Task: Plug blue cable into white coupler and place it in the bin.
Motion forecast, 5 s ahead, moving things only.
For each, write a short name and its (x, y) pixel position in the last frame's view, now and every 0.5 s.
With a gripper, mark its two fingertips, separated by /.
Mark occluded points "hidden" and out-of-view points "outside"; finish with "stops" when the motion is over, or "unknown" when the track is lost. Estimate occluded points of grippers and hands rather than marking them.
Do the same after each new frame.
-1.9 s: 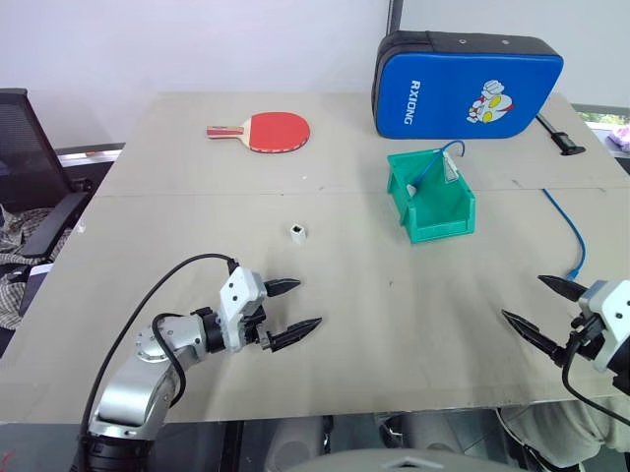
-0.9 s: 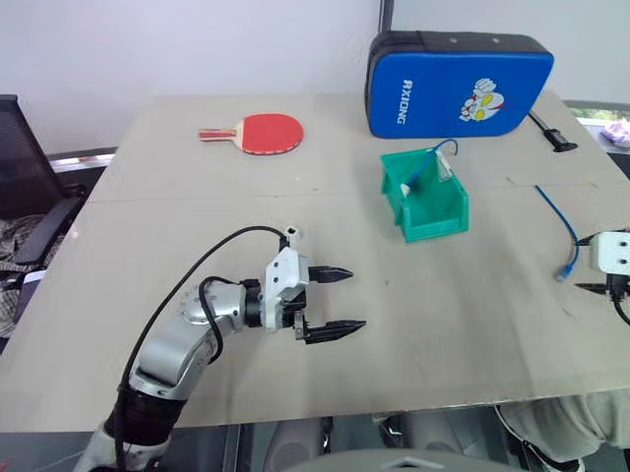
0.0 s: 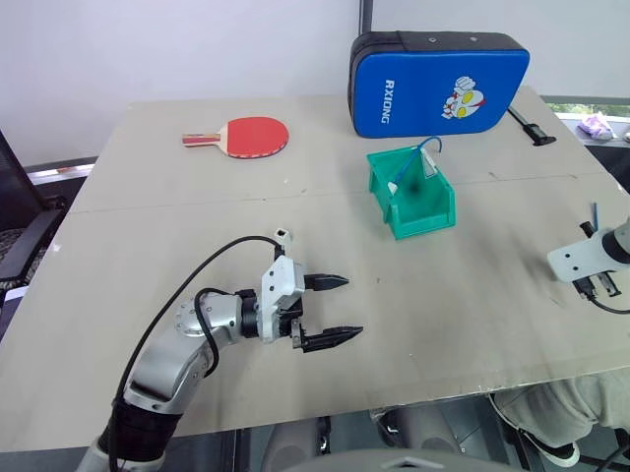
blue network cable: (594, 246) (472, 250) (460, 259) (460, 260) (460, 262) (459, 264) (449, 260) (442, 257) (456, 256) (464, 252) (465, 255)
white coupler: (283, 238) (283, 238) hidden hidden hidden (296, 234) hidden hidden hidden (296, 234) (301, 236)
left gripper: (349, 281)/(364, 328) (348, 266)/(365, 310) (346, 252)/(364, 291) (373, 261)/(385, 287) (400, 270)/(406, 283) (414, 274)/(416, 280) (410, 266)/(411, 271) (409, 261)/(409, 265) (390, 245)/(399, 264) (278, 202)/(304, 223) (284, 211)/(309, 234)
right gripper: (579, 260)/(582, 268) (433, 263)/(432, 270) (404, 247)/(407, 293) (449, 268)/(433, 309) (494, 289)/(460, 324) (501, 293)/(460, 319) (451, 272)/(430, 285) (413, 254)/(408, 257) (417, 259)/(412, 262) (426, 253)/(421, 257) (427, 257)/(422, 261)

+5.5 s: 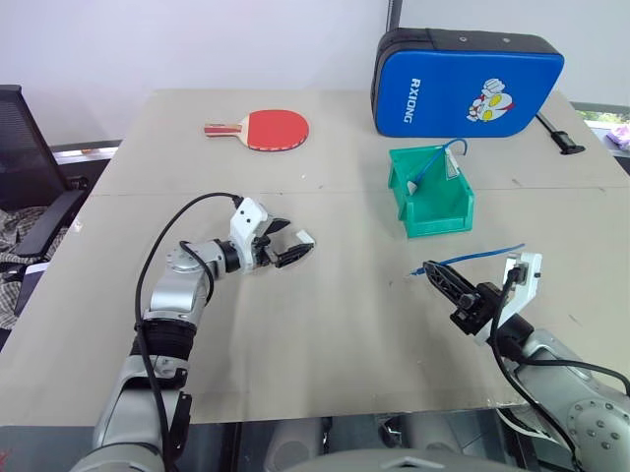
blue network cable: (466, 258) (466, 258) (466, 259) (466, 262) (466, 262) (466, 263) (462, 260) (461, 260) (446, 246) (422, 223) (403, 206)
white coupler: (305, 238) (307, 240) (307, 238) (305, 237) (301, 234) (297, 232) (297, 231) (297, 230) (314, 241) (343, 259) (361, 273)
left gripper: (291, 221)/(314, 245) (291, 216)/(313, 233) (286, 209)/(310, 226) (281, 204)/(306, 220) (276, 204)/(303, 220) (272, 204)/(299, 220) (261, 194)/(291, 205) (272, 210)/(302, 225) (300, 231)/(322, 246) (337, 253)/(347, 267) (359, 269)/(362, 281)
right gripper: (427, 261)/(423, 265) (427, 261)/(423, 265) (428, 262)/(423, 266) (428, 265)/(423, 268) (428, 265)/(424, 269) (428, 266)/(424, 270) (425, 264)/(421, 268) (423, 264)/(420, 268) (410, 258)/(406, 263) (389, 247)/(385, 254) (370, 245)/(366, 252)

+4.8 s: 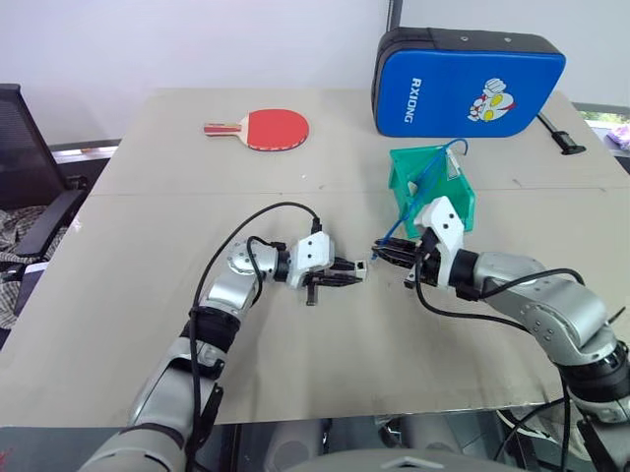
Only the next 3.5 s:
blue network cable: (408, 208) (399, 209) (379, 207) (359, 202) (381, 204) (427, 191) (463, 159) (451, 165)
white coupler: (360, 270) (362, 273) (363, 273) (363, 273) (368, 269) (391, 242) (430, 205) (417, 212)
left gripper: (359, 266)/(362, 279) (360, 269)/(363, 282) (361, 269)/(364, 282) (361, 269)/(365, 281) (360, 265)/(364, 281) (350, 245)/(362, 273) (347, 229)/(366, 254) (329, 243)/(349, 265)
right gripper: (376, 241)/(372, 249) (369, 248)/(366, 255) (364, 251)/(362, 258) (360, 252)/(358, 260) (368, 249)/(366, 257) (404, 214)/(401, 221) (460, 168)/(454, 177) (534, 210)/(501, 243)

